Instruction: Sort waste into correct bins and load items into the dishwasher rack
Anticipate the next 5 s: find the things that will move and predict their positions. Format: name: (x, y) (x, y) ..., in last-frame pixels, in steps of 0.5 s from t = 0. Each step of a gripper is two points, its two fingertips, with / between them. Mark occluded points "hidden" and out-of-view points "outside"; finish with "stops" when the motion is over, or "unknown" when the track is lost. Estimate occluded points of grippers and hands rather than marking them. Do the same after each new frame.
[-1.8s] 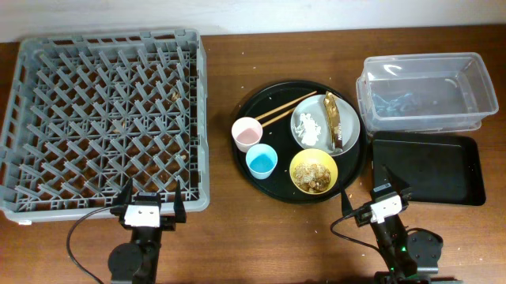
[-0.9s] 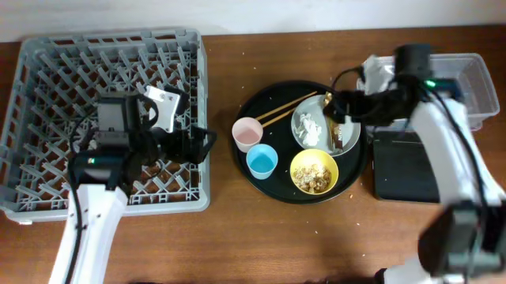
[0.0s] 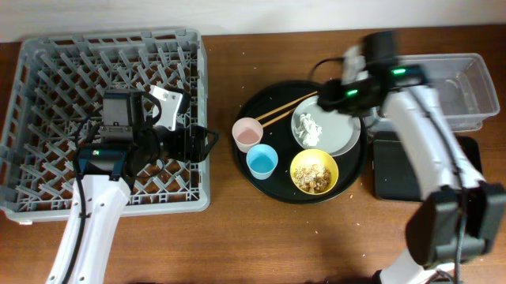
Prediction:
crumpled white napkin: (308, 129) (345, 95) (373, 97) (390, 99) hidden hidden hidden (390, 99) (390, 99) (390, 99) hidden
blue cup: (262, 161) (262, 161) (262, 161) (262, 161) (262, 132) (189, 133) (119, 149) (95, 167) (94, 166) (94, 166) hidden
pink cup: (247, 134) (247, 134) (247, 134) (247, 134) (247, 134) (247, 134) (247, 134) (250, 134) (255, 126) (229, 116) (163, 142)
robot's left gripper: (184, 128)/(217, 136) (184, 128)/(217, 136) (185, 140)/(218, 146) (173, 126)/(198, 122) (188, 109)/(204, 113) (235, 129)/(233, 141) (79, 178)/(99, 160) (93, 145)/(118, 127) (177, 107)/(197, 108) (247, 116)/(245, 125) (110, 163)/(134, 152)
robot's right gripper: (320, 102)/(338, 106) (352, 87)/(352, 87) (328, 124)/(346, 126) (273, 160)/(278, 159) (297, 119)/(297, 119) (251, 117)/(251, 114) (295, 126)/(313, 122) (266, 124)/(283, 121) (280, 103)/(280, 103) (260, 110)/(259, 99) (290, 125)/(311, 123)

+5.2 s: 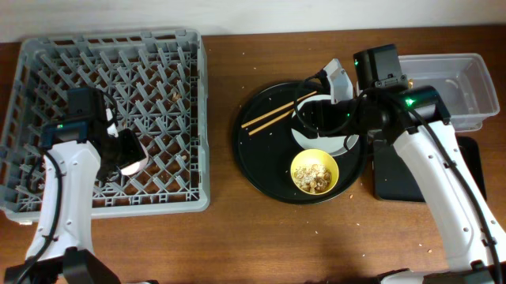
pink cup: (131, 159) (138, 166) stops
yellow bowl: (314, 171) (314, 171) (315, 171) (403, 157) (396, 148) (318, 163) (289, 171) (290, 170) (290, 170) (294, 170) (305, 170)
food scraps: (312, 177) (312, 177) (314, 177) (410, 179) (410, 178) (410, 174) stops
wooden chopstick: (280, 108) (280, 108) (280, 108) (274, 112) (274, 112) (274, 112) (274, 112) (273, 112) (272, 112) (255, 107) (212, 93)
wooden chopstick: (284, 115) (284, 115) (284, 115) (276, 114) (276, 114) (276, 114) (276, 114) (275, 114) (274, 114) (272, 116) (269, 121)
pale grey plate: (326, 125) (326, 125) (326, 125) (319, 119) (319, 118) (319, 118) (319, 118) (319, 118) (319, 118) (317, 117) (315, 114)
robot's left gripper: (117, 166)/(140, 155) (157, 120)/(186, 117) (182, 124)/(212, 130) (176, 124)/(208, 130) (176, 126)/(208, 132) (176, 119)/(208, 125) (194, 105)/(231, 114) (265, 102)/(277, 112) (259, 113)/(269, 120) (261, 111)/(268, 116) (218, 102)/(218, 102)
robot's right gripper: (291, 124)/(313, 122) (290, 141)/(302, 139) (293, 173)/(293, 173) (398, 143)/(398, 144) (413, 140)/(413, 140) (344, 150)/(344, 150) (300, 154)/(322, 148) (334, 141)/(358, 144) stops

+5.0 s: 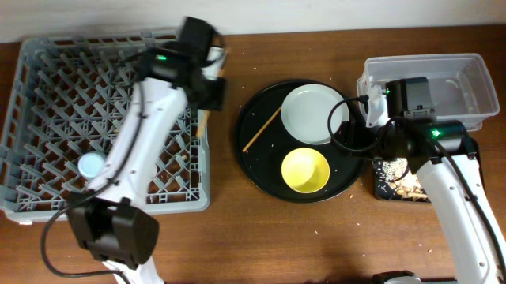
yellow bowl: (305, 170) (305, 170) (305, 170) (305, 170) (304, 170) (240, 135) (163, 97) (108, 105) (88, 112) hidden (116, 126)
wooden chopstick: (212, 93) (197, 144) stops
wooden chopstick: (269, 121) (269, 121) (269, 121) (231, 87) (196, 101) (190, 106) stops
robot's left gripper: (218, 102)/(218, 102) (209, 108)/(222, 107) (261, 137)/(269, 142) (250, 131)/(250, 131) (184, 122)/(195, 121) (284, 168)/(292, 171) (97, 93)/(97, 93) (85, 119)/(86, 119) (78, 117)/(78, 117) (89, 129)/(110, 129) (233, 95)/(257, 96)

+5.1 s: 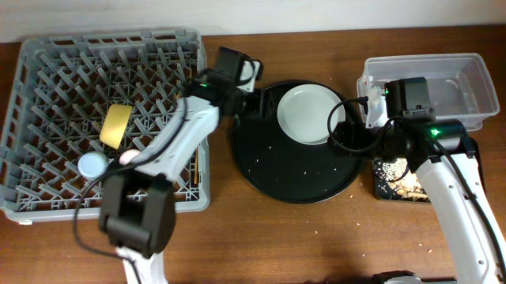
pale grey plate: (311, 114) (282, 118) (170, 110) (156, 112) (159, 114) stops
robot's left gripper: (250, 103)/(273, 104) (280, 131)/(280, 131) (109, 96)/(109, 96) (133, 106)/(133, 106) (143, 108)/(190, 109) (92, 143)/(154, 142) (95, 206)/(154, 208) (95, 206)/(154, 208) (96, 206)/(155, 208) (78, 141)/(139, 133) (104, 166)/(151, 160)
robot's right gripper: (329, 142)/(360, 146) (329, 142)/(360, 146) (329, 142)/(360, 146) (329, 142)/(360, 146) (330, 142)/(359, 144) (366, 176)/(414, 159) (367, 178)/(416, 162) (351, 172)/(396, 160) (343, 177)/(384, 167) stops

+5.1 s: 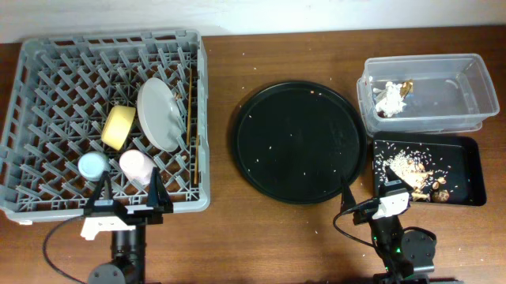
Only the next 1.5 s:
robot's left gripper: (108, 171)/(154, 167) (127, 184)/(167, 178) stops

